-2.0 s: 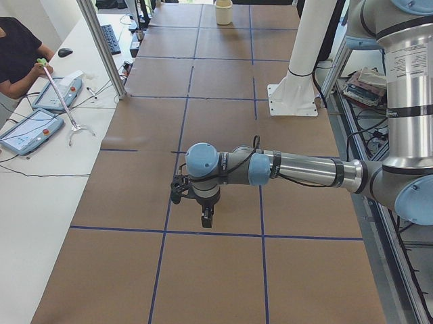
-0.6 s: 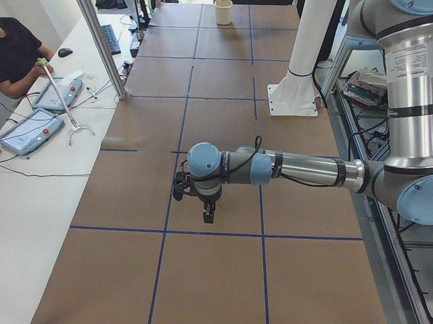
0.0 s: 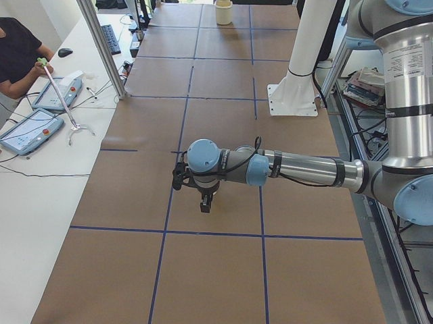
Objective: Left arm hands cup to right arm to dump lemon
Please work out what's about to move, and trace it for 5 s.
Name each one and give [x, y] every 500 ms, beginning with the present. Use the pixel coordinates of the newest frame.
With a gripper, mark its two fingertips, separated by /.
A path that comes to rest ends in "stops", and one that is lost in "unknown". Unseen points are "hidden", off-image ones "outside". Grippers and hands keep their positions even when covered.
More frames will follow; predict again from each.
white mug: hidden hidden [207, 186] [200, 169] [190, 144] [187, 117] [195, 86] [202, 73] [208, 65] [212, 60] [213, 59]
robot's left gripper: [207, 206]/[211, 183] [204, 200]/[208, 180] [205, 197]/[210, 180] [209, 190]/[211, 185] [198, 163]/[198, 162] [191, 116]/[191, 115] [201, 84]/[201, 84] [205, 74]/[205, 74] [213, 66]/[212, 66] [217, 61]/[217, 60] [218, 61]/[217, 60]
robot's right gripper: [232, 0]/outside [227, 2]/outside [224, 9]/[220, 5] [219, 16]/[212, 12] [209, 35]/[203, 30] [208, 51]/[203, 44] [213, 60]/[207, 51] [218, 62]/[213, 52] stops

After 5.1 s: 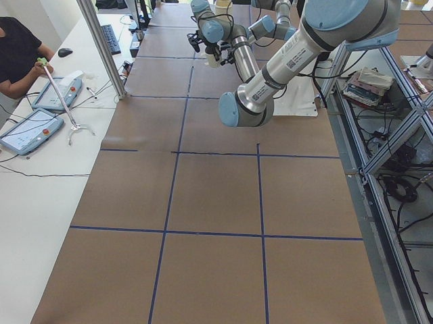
white mug: [213, 59] [214, 58] [214, 57] [216, 57] [214, 51] [210, 41] [205, 31] hidden hidden hidden hidden
robot's left gripper: [218, 61]/[218, 60] [219, 60]/[219, 59] [221, 59]/[220, 58] [223, 58]/[223, 57] [223, 54]/[217, 44] [217, 56]/[210, 43] [217, 59]/[209, 46] stops
robot's right gripper: [220, 64]/[215, 54] [219, 63]/[215, 52] [219, 63]/[214, 53] [218, 65]/[214, 55] [219, 66]/[215, 56] [220, 56]/[217, 46] [217, 38]/[217, 32] [220, 27]/[220, 25] [222, 19]/[222, 21] [226, 11]/[226, 15] outside/[230, 8]

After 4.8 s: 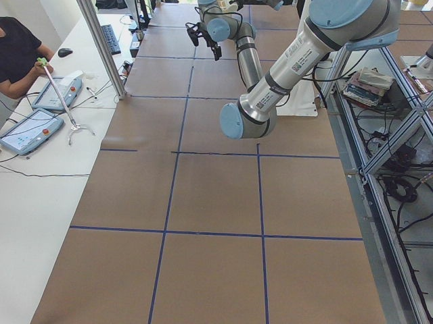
white mug: hidden hidden hidden hidden hidden hidden hidden [187, 11] [194, 23] [201, 37] [207, 50]
robot's right gripper: [229, 3]/[230, 10] outside/[229, 6] outside outside outside outside outside [183, 3]/[188, 16] [182, 23]/[186, 28] [194, 49]/[193, 44] [206, 62]/[206, 53]

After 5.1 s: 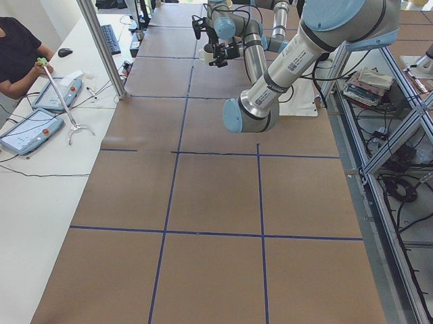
white mug: [209, 53] [213, 53] [216, 53] [217, 54] [218, 54] [218, 55] [214, 52] [210, 82] [208, 122] [206, 157] [205, 168]
robot's left gripper: [215, 58]/[211, 45] [223, 60]/[219, 47] [223, 61]/[221, 49] [223, 60]/[221, 51] [221, 59]/[221, 57] [220, 59]/[219, 58] [216, 55]/[216, 54] [213, 73]/[213, 72] [214, 119]/[214, 118] [203, 167]/[203, 167] [201, 184]/[201, 183]
robot's right gripper: [209, 64]/[208, 53] [213, 65]/[212, 53] [215, 64]/[214, 52] [218, 63]/[216, 52] [218, 63]/[216, 52] [222, 67]/[220, 54] [223, 70]/[221, 57] [215, 67]/[212, 55] [205, 52]/[203, 41] [200, 34]/[198, 25] [201, 28]/[198, 18]

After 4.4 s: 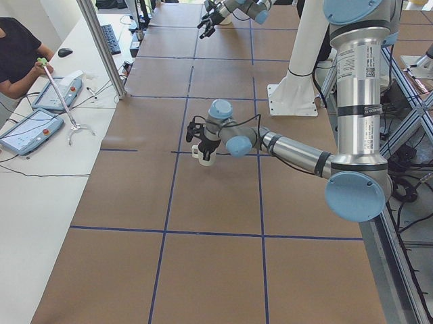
white mug: [206, 155] [205, 166] [205, 176] [205, 185] hidden hidden [205, 185] stops
robot's left gripper: [205, 159]/[205, 158] [201, 183]/[201, 182] [200, 191]/[201, 184] [192, 207]/[196, 186] [191, 212]/[197, 189] [208, 209]/[212, 185] [215, 209]/[219, 185] [222, 218]/[225, 193] [226, 227]/[227, 203] stops
robot's right gripper: [200, 38]/[198, 28] [201, 28]/[198, 19] [202, 24]/[199, 15] [207, 10]/[205, 2] outside outside outside outside stops

